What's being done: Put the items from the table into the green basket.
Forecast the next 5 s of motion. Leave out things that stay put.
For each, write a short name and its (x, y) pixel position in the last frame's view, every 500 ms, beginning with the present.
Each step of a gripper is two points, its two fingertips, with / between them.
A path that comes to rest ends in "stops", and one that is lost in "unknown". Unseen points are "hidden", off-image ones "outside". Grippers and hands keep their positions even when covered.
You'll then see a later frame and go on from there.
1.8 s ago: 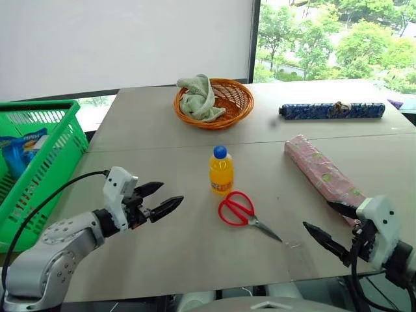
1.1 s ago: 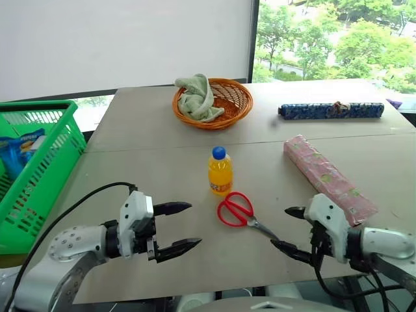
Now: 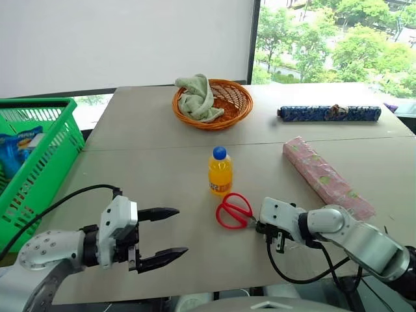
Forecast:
red-handled scissors: (242, 217) (324, 177) (388, 151) (387, 170) (380, 166) (364, 160) (364, 162) (380, 170) (384, 173) hidden hidden
long pink box: (329, 181) (332, 180) (332, 178) (330, 176) (325, 174) (312, 170) (311, 171) (326, 176) (335, 174) (247, 110) (215, 106)
orange soda bottle: (220, 172) (222, 172) (222, 172) (220, 172) (217, 173) (206, 176) (206, 176) (218, 174) (221, 173) (218, 173) (217, 174)
left gripper: (180, 211)/(188, 248) (191, 202)/(198, 239) (201, 193)/(208, 229) (209, 189)/(217, 228) (208, 177)/(220, 210) (216, 182)/(224, 216) (218, 187)/(226, 222) (214, 190)/(226, 224) (217, 183)/(229, 216) (230, 119)/(243, 133) (229, 97)/(244, 102)
right gripper: (261, 220)/(254, 226) (333, 187)/(328, 191) (390, 164)/(386, 166) (382, 179)/(374, 182) (366, 166)/(345, 178) (348, 169)/(324, 184) (337, 172)/(315, 190) (340, 176)/(321, 193) (343, 180)/(327, 192) (277, 152)/(261, 166) (249, 145)/(231, 170)

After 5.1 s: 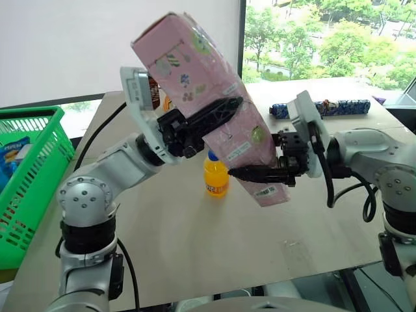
red-handled scissors: hidden hidden hidden hidden (385, 177) (380, 173) hidden hidden hidden (393, 183) (367, 166)
long pink box: (212, 109) (81, 67) hidden (3, 159) hidden hidden hidden hidden (10, 183) (1, 200) hidden
orange soda bottle: (216, 174) (218, 159) (223, 150) (226, 150) (220, 151) (214, 152) (217, 153) (216, 151) (250, 152) (237, 151) (238, 151)
left gripper: (228, 95)/(243, 99) outside outside outside (211, 125)/(222, 130) (213, 132)/(225, 140) (212, 136)/(225, 146) (165, 147)/(177, 148) (188, 148)/(204, 149) (233, 139)/(246, 148) (234, 149)/(248, 158)
right gripper: (246, 146)/(228, 172) (223, 103)/(206, 136) (206, 78)/(190, 115) (203, 79)/(189, 118) (247, 92)/(230, 125) (291, 118)/(273, 146) (307, 136)/(290, 160) (260, 128)/(244, 155) (228, 118)/(216, 148) (294, 136)/(279, 163) (302, 140)/(286, 166)

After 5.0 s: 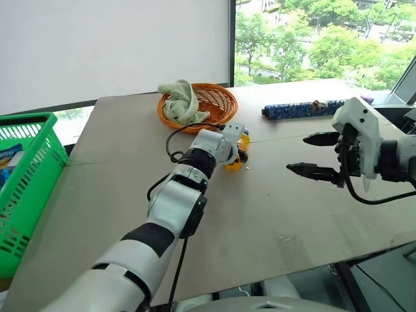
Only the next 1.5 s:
red-handled scissors: (367, 166) hidden (406, 193) (406, 196)
orange soda bottle: (238, 151) (189, 158) (54, 100) (23, 132)
left gripper: (234, 149)/(248, 158) (183, 160)/(200, 169) (50, 113)/(79, 118) (9, 119)/(38, 126)
right gripper: (302, 140)/(286, 166) (262, 142)/(249, 168) (185, 92)/(170, 127) (168, 82)/(153, 120)

